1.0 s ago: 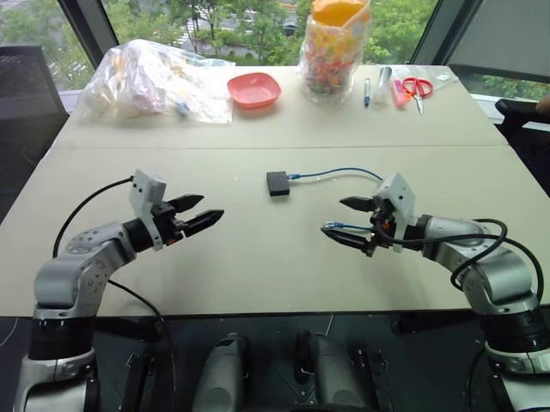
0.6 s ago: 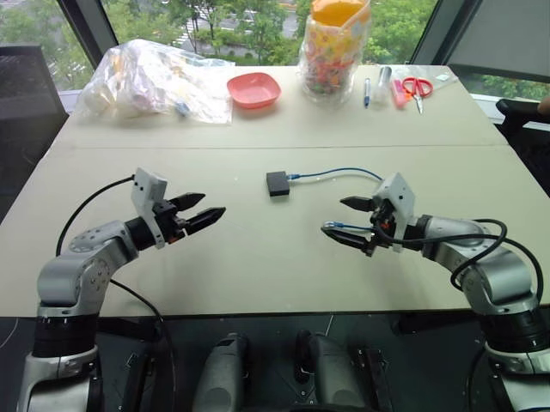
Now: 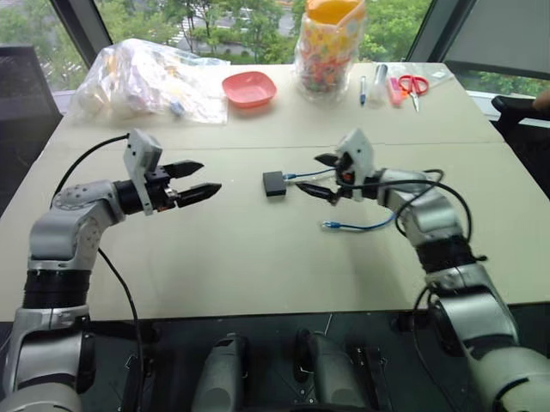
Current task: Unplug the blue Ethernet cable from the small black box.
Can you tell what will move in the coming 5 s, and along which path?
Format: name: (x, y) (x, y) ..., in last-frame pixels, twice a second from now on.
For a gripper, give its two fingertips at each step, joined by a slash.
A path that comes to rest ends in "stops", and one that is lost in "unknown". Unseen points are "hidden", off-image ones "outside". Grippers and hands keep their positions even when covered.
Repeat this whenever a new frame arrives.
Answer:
small black box: (274, 183) (269, 184) (255, 186) (255, 151) (246, 133) (248, 130) (249, 125) (251, 119) (244, 116) (231, 111) (218, 106)
blue Ethernet cable: (351, 197) (345, 196) (337, 199) (339, 186) (332, 175) (331, 174) (331, 168) (329, 158) (336, 159) (348, 161) (359, 163)
left gripper: (204, 165)/(222, 185) (197, 186)/(217, 204) (190, 184)/(213, 200) (197, 146)/(214, 155) (229, 125)/(241, 131) (242, 129)/(248, 133) (246, 126)/(251, 130) (252, 120)/(256, 124) (246, 117)/(249, 120) (232, 112)/(236, 115) (219, 107)/(223, 110)
right gripper: (314, 158)/(295, 184) (298, 169)/(284, 189) (274, 182)/(269, 188) (274, 143)/(272, 149) (268, 121)/(266, 129) (268, 118)/(265, 132) (272, 111)/(265, 133) (271, 110)/(265, 117) (281, 106)/(276, 108) (294, 108)/(290, 109) (308, 110)/(303, 111)

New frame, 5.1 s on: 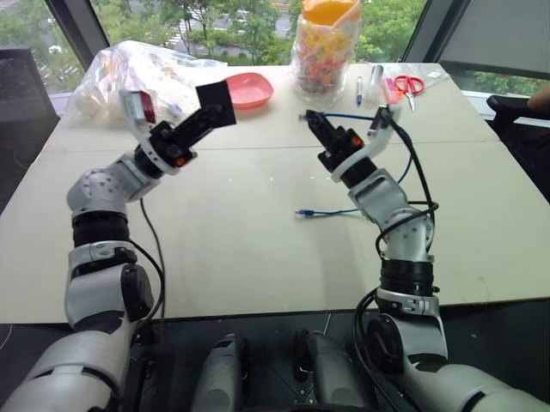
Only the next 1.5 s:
small black box: (216, 105) (240, 129) (257, 152) (274, 175)
blue Ethernet cable: (362, 163) (362, 171) (365, 183) (368, 194)
left gripper: (217, 106)/(221, 109) (240, 125)/(249, 131) (256, 144)/(270, 153) (272, 162)/(290, 175)
right gripper: (310, 111)/(306, 112) (323, 129)/(312, 130) (341, 152)/(322, 153) (359, 176)/(332, 177)

